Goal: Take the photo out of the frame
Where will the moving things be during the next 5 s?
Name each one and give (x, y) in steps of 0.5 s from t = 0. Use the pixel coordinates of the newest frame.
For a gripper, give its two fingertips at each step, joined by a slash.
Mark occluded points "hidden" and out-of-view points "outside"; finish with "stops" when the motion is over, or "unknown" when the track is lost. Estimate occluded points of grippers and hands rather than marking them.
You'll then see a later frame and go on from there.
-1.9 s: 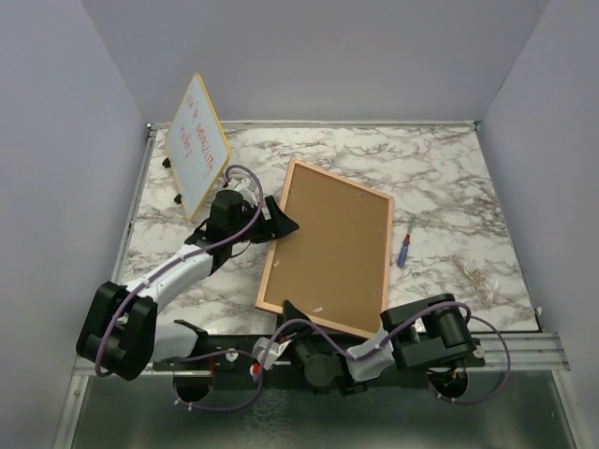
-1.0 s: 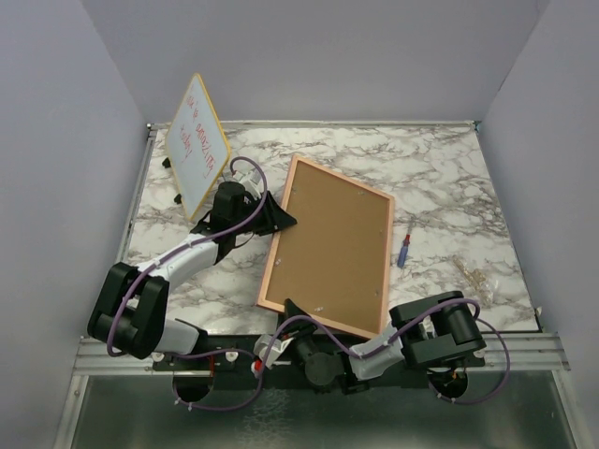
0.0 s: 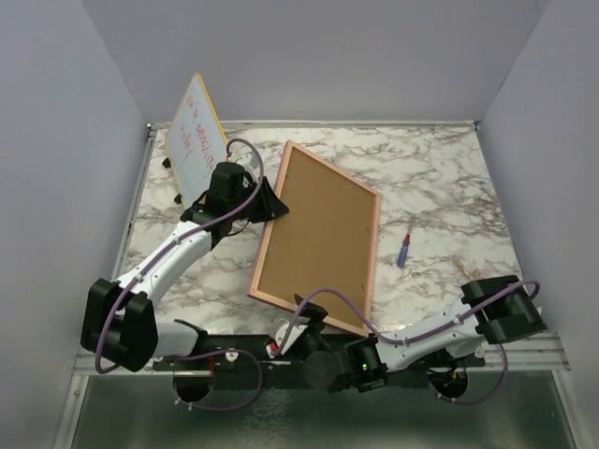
pink picture frame: (321, 239) (303, 226) (306, 222) (310, 219) (319, 218) (326, 219) (321, 219) (317, 220) (314, 221) (303, 225) (292, 229)
coastal landscape photo: hidden hidden hidden hidden hidden hidden hidden hidden (313, 223) (302, 227) (291, 231)
brown backing board: (321, 239) (304, 226) (307, 222) (311, 219) (321, 219) (328, 220) (325, 221) hidden hidden hidden hidden
robot's left gripper: (280, 209)/(286, 208) (270, 192)/(277, 191) (284, 182)/(292, 182) (291, 175)/(299, 177) (317, 176)/(325, 179) (329, 179)/(337, 182) (317, 178)/(325, 181) (316, 181)/(324, 184) (326, 185)/(333, 188) (338, 188)/(345, 191) (343, 208)/(350, 211)
robot's right gripper: (272, 319)/(292, 294) (299, 285)/(331, 265) (328, 250)/(361, 251) (322, 246)/(350, 250) (333, 239)/(353, 244) (345, 250)/(370, 258) (319, 238)/(336, 248) (302, 236)/(316, 247) (310, 235)/(322, 247) (326, 242)/(339, 256) (372, 247)/(383, 262)

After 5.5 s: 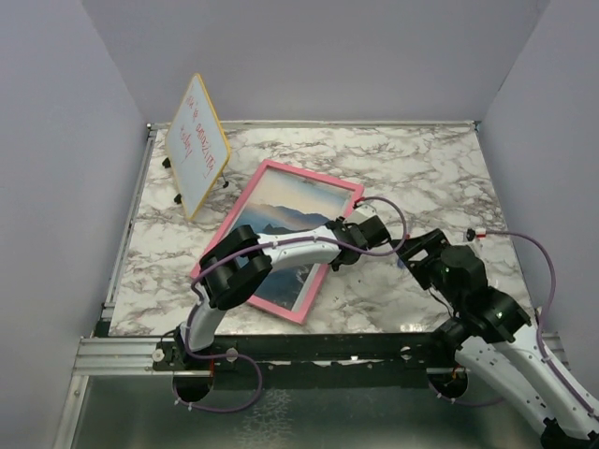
pink picture frame: (282, 234) (287, 241) (287, 241) (287, 241) (287, 241) (287, 241) (297, 243) (307, 245) (317, 247) (328, 248) (332, 247)
coastal landscape photo: (280, 235) (282, 240) (282, 240) (282, 240) (282, 240) (282, 240) (291, 243) (301, 245) (311, 247) (322, 248) (327, 248)
brown backing board: hidden (287, 242) (287, 242) (287, 242) (287, 242) (287, 242) (297, 245) (306, 247) (316, 249) (326, 250) (330, 251)
robot's left gripper: (328, 245)/(335, 248) (330, 251)/(354, 261) (280, 232)/(313, 237) (224, 230)/(256, 225) (217, 232)/(247, 226) (219, 238)/(249, 232) (226, 236)/(254, 229) (241, 244)/(267, 237) (250, 258)/(275, 251) (267, 261)/(292, 257) (272, 265)/(298, 262)
robot's right gripper: (393, 241)/(406, 260) (412, 236)/(426, 256) (390, 244)/(409, 263) (353, 255)/(373, 270) (341, 258)/(361, 271) (337, 260)/(357, 272) (334, 254)/(355, 266) (344, 261)/(368, 272) (353, 260)/(379, 268) (361, 257)/(388, 266) (378, 263)/(392, 269)

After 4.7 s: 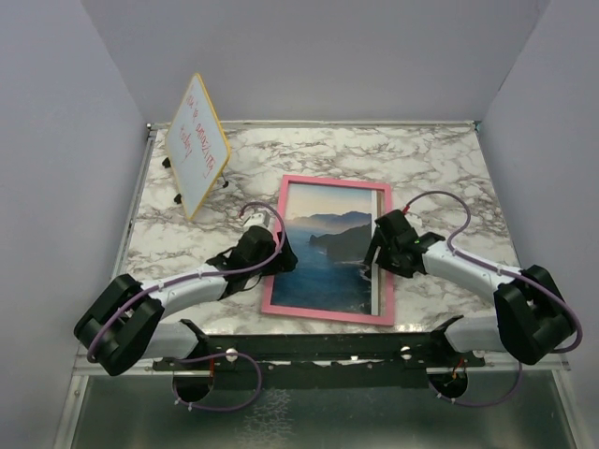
pink picture frame: (332, 248) (331, 247) (332, 242) (309, 243) (283, 244) (275, 245) (275, 245) (274, 245) stops
coastal landscape photo: (327, 249) (328, 248) (328, 248) (328, 248) (328, 248) (328, 248) (327, 248) (326, 248) (322, 248) (316, 250) (314, 249)
brown backing board: (330, 251) (330, 251) (330, 251) (330, 252) (330, 253) (330, 253) (330, 253) (328, 253) (325, 253) (320, 255) (318, 255)
robot's left gripper: (272, 263)/(297, 260) (267, 268)/(295, 265) (257, 262)/(288, 261) (247, 246)/(280, 244) (240, 243)/(274, 241) (241, 243)/(275, 243) (275, 252)/(304, 257) (282, 252)/(311, 258) stops
robot's right gripper: (368, 260)/(392, 269) (382, 264)/(392, 268) (388, 261)/(394, 262) (371, 258)/(376, 259) (332, 259)/(337, 260) (319, 256)/(340, 261) (372, 276)/(394, 288) (365, 278)/(381, 289) (363, 280)/(376, 291) (358, 283)/(370, 293) (357, 281)/(368, 291)

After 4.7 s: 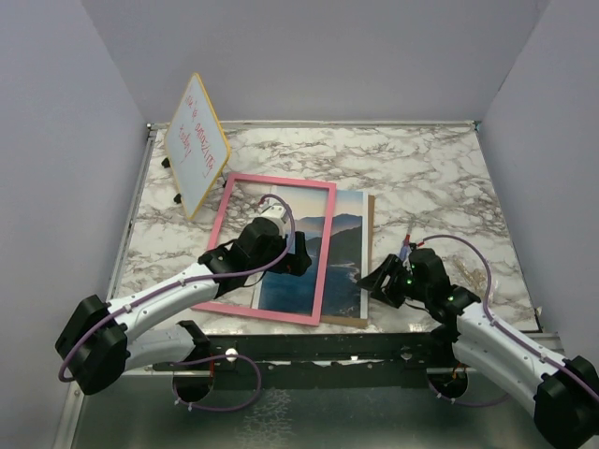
pink picture frame: (271, 244) (269, 245) (268, 245) (267, 246) (267, 246) (267, 246) (267, 246) (265, 247) (259, 248) stops
robot's left gripper: (282, 255)/(310, 261) (282, 257)/(311, 262) (283, 256)/(311, 262) (283, 256)/(311, 262) (281, 264)/(310, 270) (284, 268)/(312, 274) (286, 268)/(313, 274) (283, 267)/(311, 273) (279, 264)/(308, 270) (293, 263)/(320, 272) (317, 276)/(342, 291)
robot's right gripper: (358, 283)/(369, 293) (357, 281)/(367, 291) (359, 285)/(363, 290) (358, 287)/(364, 294) (356, 291)/(363, 297) (355, 299)/(361, 305) (357, 301)/(360, 304) (354, 302)/(355, 302) (338, 300)/(338, 301) (346, 291)/(353, 296) (352, 309)/(359, 316)

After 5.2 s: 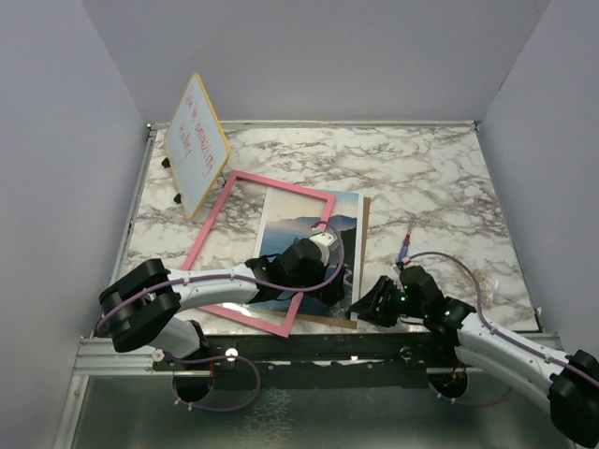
coastal landscape photo: (309, 251) (307, 251) (307, 251) (307, 251) (307, 251) (307, 251) (307, 251) (307, 251) (307, 251) (317, 244) (327, 238)
robot's right gripper: (351, 308)/(358, 315) (350, 309)/(354, 313) (353, 306)/(357, 310) (366, 230)/(374, 236) (354, 191)/(364, 197) (356, 184)/(364, 190) (352, 191)/(358, 195) (350, 197)/(355, 201) (344, 214)/(346, 217) (340, 221)/(340, 221) (350, 206)/(350, 206)

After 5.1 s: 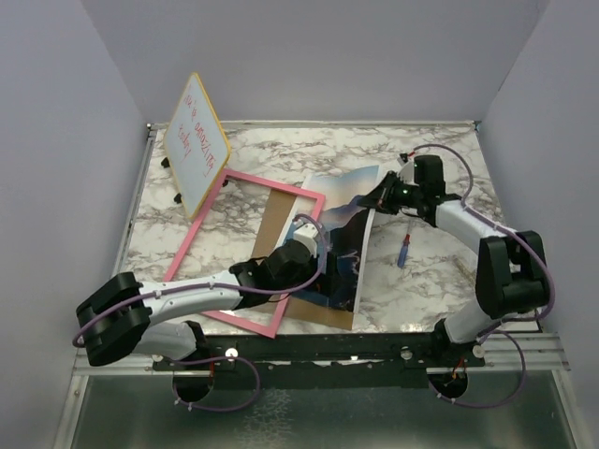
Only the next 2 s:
coastal landscape photo: (329, 236) (350, 209) (351, 197) (332, 223) (328, 254)
robot's left gripper: (315, 270)/(343, 280) (289, 244)/(321, 252) (253, 233)/(289, 234) (239, 226)/(275, 225) (258, 233)/(294, 238)
robot's right gripper: (359, 203)/(359, 203) (384, 161)/(384, 161) (376, 159)/(376, 159) (355, 186)/(355, 186) (351, 204)/(358, 210)

